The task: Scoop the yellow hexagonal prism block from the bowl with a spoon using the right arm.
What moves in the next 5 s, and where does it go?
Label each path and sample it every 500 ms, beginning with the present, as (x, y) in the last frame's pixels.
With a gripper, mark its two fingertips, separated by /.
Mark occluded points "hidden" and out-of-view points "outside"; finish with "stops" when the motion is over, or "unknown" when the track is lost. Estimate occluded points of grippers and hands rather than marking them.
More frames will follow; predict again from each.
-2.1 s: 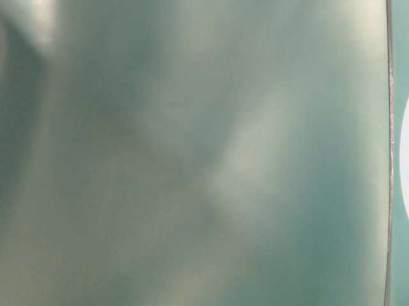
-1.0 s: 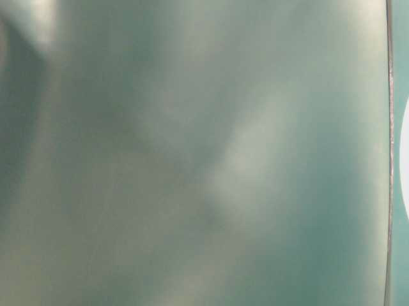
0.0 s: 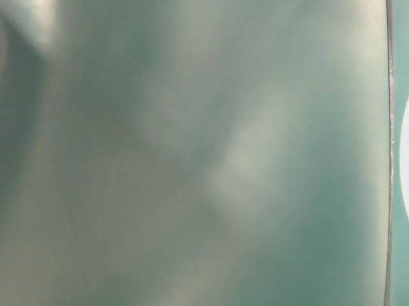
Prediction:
red plastic spoon: hidden hidden hidden hidden hidden hidden hidden hidden hidden (373, 78) (383, 86)
black robot gripper: outside outside outside outside outside outside outside outside outside (350, 61)/(353, 55) (364, 74)/(365, 68)

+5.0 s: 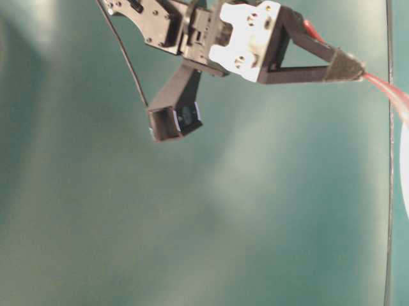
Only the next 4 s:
red plastic spoon: (382, 86) (402, 77) (408, 72) (408, 72) (408, 93) (408, 122) (399, 157) (325, 156) (253, 113)
yellow hexagonal block: hidden hidden hidden hidden hidden hidden hidden (336, 207) (257, 158)
black robot gripper: (362, 75)/(364, 68) (390, 71)/(392, 64) (408, 74)/(408, 66) outside outside outside (387, 147)/(391, 139) (309, 140)/(317, 132) (239, 92)/(247, 87)

